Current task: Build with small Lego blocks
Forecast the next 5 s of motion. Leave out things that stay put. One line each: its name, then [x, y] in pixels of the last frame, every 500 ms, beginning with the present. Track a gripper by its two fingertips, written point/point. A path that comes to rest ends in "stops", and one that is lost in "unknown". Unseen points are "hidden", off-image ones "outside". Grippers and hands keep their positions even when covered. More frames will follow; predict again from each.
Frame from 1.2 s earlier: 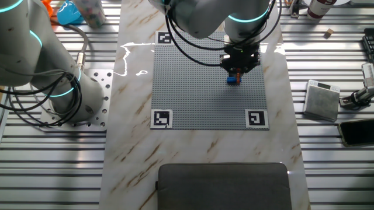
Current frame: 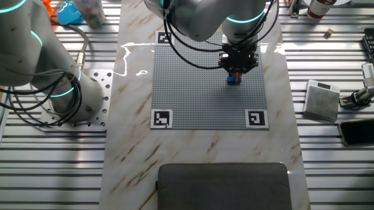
gripper: [236, 75]/[238, 75] [236, 75]/[238, 75] [236, 75]/[238, 75] [235, 75]/[239, 75] [232, 75]/[244, 75] [232, 70]/[243, 71] [240, 85]/[242, 85] [242, 101]/[242, 101] [241, 106]/[241, 106] [241, 106]/[241, 106] [245, 107]/[245, 107]

